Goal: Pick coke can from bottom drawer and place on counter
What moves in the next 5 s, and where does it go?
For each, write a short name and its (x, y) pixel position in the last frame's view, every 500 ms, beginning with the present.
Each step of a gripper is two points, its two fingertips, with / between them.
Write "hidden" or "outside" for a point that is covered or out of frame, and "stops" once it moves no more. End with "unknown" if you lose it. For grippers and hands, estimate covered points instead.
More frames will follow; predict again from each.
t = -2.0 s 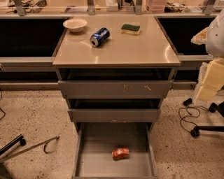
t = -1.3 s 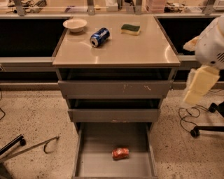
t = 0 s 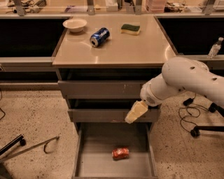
robot gripper: (126, 122)/(141, 86) (126, 129)/(142, 95) (126, 136)/(143, 104) (123, 142)/(140, 115) (123, 146)/(139, 123) (125, 151)/(140, 124) (126, 152)/(140, 124) (124, 153)/(138, 124) (124, 155)/(135, 127) (125, 157)/(134, 130) (126, 159)/(133, 132)

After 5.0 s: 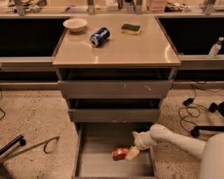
robot gripper: (126, 159)/(133, 132) (124, 160)/(131, 133) (123, 161)/(129, 135) (121, 162)/(127, 137) (120, 164)/(124, 139) (118, 165)/(121, 141) (118, 166)/(121, 141) (119, 164)/(123, 141) (118, 161)/(121, 144) (117, 157)/(120, 147) (118, 156)/(121, 146)

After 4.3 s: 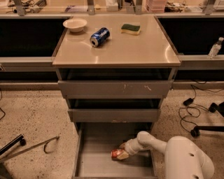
red coke can: (119, 153) (120, 152) (120, 151) (121, 148) (123, 140) (124, 133) (125, 118) (124, 102) (123, 97) (124, 90) (130, 62)
robot gripper: (117, 158)/(119, 147) (118, 157)/(121, 146) (119, 156)/(122, 145) (120, 153)/(123, 142) (121, 146)/(125, 134) (123, 138)/(126, 125) (125, 125)/(127, 110) (125, 110)/(126, 92) (124, 104)/(125, 87) (124, 98)/(126, 81) (130, 71)/(132, 52)

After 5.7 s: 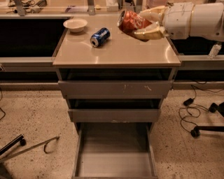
red coke can: (135, 26) (130, 18) (124, 20) (128, 22) (132, 24) (134, 28) (134, 37) (130, 38) (128, 38) (128, 41) (129, 44)
robot gripper: (133, 33)/(139, 14) (127, 26)/(132, 8) (121, 27)/(126, 9) (125, 28)/(130, 12) (128, 30)/(134, 15) (131, 33)/(136, 20) (131, 42)/(137, 29) (128, 42)/(133, 30) (125, 42)/(130, 30) (126, 44)/(129, 33) (127, 48)/(130, 37)

